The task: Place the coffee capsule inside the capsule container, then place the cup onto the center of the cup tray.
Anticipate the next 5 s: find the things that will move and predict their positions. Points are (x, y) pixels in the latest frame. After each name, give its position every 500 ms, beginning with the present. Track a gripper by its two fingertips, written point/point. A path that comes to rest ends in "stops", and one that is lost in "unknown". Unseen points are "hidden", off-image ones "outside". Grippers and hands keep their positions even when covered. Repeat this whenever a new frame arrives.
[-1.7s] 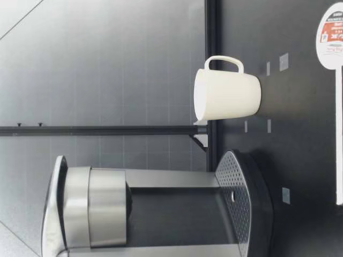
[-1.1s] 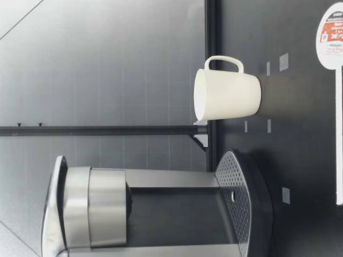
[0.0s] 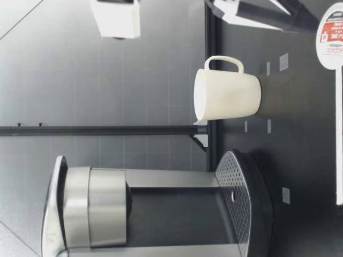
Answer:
white coffee capsule: (338, 39) (338, 39) (329, 42) (282, 55) (237, 51) (223, 49) (225, 50) (225, 50) (225, 50) (225, 50) (214, 54)
silver coffee machine lid: (66, 208) (66, 208) (66, 208) (66, 208) (66, 208) (66, 208) (66, 208) (63, 208) (56, 209) (50, 210) (42, 212)
robot's left gripper: outside outside outside outside (81, 233)/(81, 234) (70, 201)/(74, 202) (57, 198)/(60, 198) (63, 194)/(66, 194) (48, 202)/(52, 202) (15, 209)/(18, 208) outside
robot's right gripper: outside/(304, 31) outside/(310, 52) outside/(319, 51) (251, 32)/(230, 56) (191, 32)/(190, 51) (208, 32)/(201, 51) (209, 34)/(201, 53) (208, 34)/(201, 53) (209, 34)/(202, 53) (208, 35)/(201, 53) (197, 37)/(192, 55)

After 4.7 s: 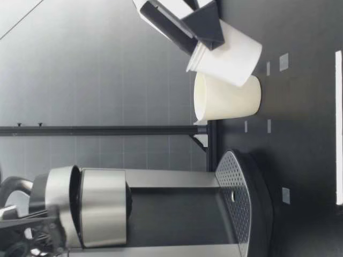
white coffee capsule: (225, 50) (207, 56) (154, 75) (101, 94) (58, 115) (51, 139) (44, 163) (47, 172) (53, 176) stops
silver coffee machine lid: (47, 210) (39, 213) (35, 214) (32, 215) stops
robot's left gripper: (1, 215)/(4, 214) outside outside outside outside outside outside outside outside stops
robot's right gripper: (208, 35)/(202, 53) (189, 37)/(186, 55) (182, 42)/(181, 59) (162, 53)/(165, 68) (8, 109)/(28, 103) outside (22, 169)/(26, 151) (39, 177)/(41, 158) (48, 180)/(50, 161) (48, 181)/(50, 163) (38, 186)/(41, 166)

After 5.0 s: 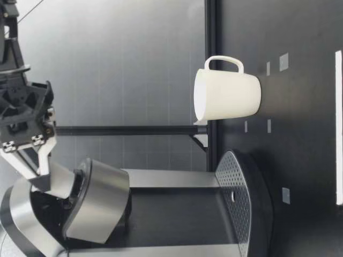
white coffee capsule: (54, 178) (68, 188) (75, 190) (75, 190) hidden hidden hidden hidden hidden hidden hidden
silver coffee machine lid: (31, 214) (31, 214) (31, 214) (33, 214) (40, 212) (48, 211) (54, 210) (59, 209) (66, 208) stops
robot's left gripper: outside outside outside outside outside outside (7, 212)/(6, 211) (23, 210)/(22, 209) (13, 202)/(12, 201) (11, 231)/(11, 230) outside
robot's right gripper: (38, 186)/(41, 166) (48, 196)/(50, 170) (28, 173)/(33, 149) outside/(9, 102) outside/(0, 75) outside outside outside/(1, 59) (0, 69)/(12, 64) (73, 57)/(70, 56) (140, 38)/(139, 45)

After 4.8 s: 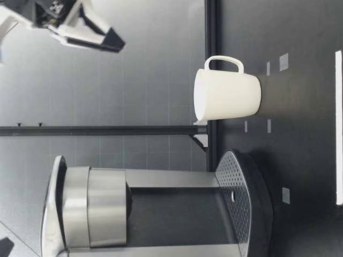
white mug: (227, 92) (227, 92) (227, 92) (227, 92) (227, 92) (221, 94) (203, 110) (199, 160) (200, 182) (203, 187) (204, 187)
robot's left gripper: (0, 249)/(0, 248) outside outside outside outside outside outside outside outside outside outside
robot's right gripper: (119, 42)/(116, 48) (170, 42)/(163, 50) (197, 50)/(187, 54) (212, 58)/(200, 61) (215, 65)/(210, 66) (214, 64)/(212, 65) (179, 81)/(177, 82) (184, 137)/(182, 137) (189, 155)/(187, 154) (191, 160)/(188, 159) (193, 157)/(183, 154)

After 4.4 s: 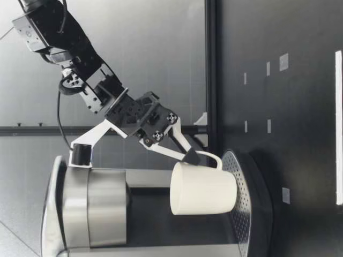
robot's left gripper: outside outside outside outside (17, 214)/(17, 213) (34, 211)/(34, 210) (44, 215)/(44, 214) (36, 205)/(36, 204) (35, 195)/(35, 194) (38, 197)/(38, 196) (45, 198)/(46, 197)
robot's right gripper: (191, 160)/(188, 160) (194, 162)/(184, 158) (167, 128)/(158, 125) (147, 105)/(145, 103) (153, 101)/(151, 99) (152, 100)/(150, 98) (157, 97)/(154, 96) (156, 98)/(154, 96) (155, 98)/(153, 96) (158, 96)/(156, 94) (162, 94)/(159, 93)

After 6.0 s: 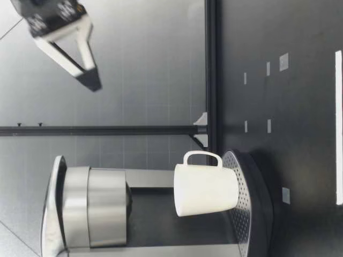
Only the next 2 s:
robot's right gripper: (89, 82)/(90, 80) (53, 61)/(58, 61) (28, 44)/(31, 44) (6, 30)/(10, 31) outside

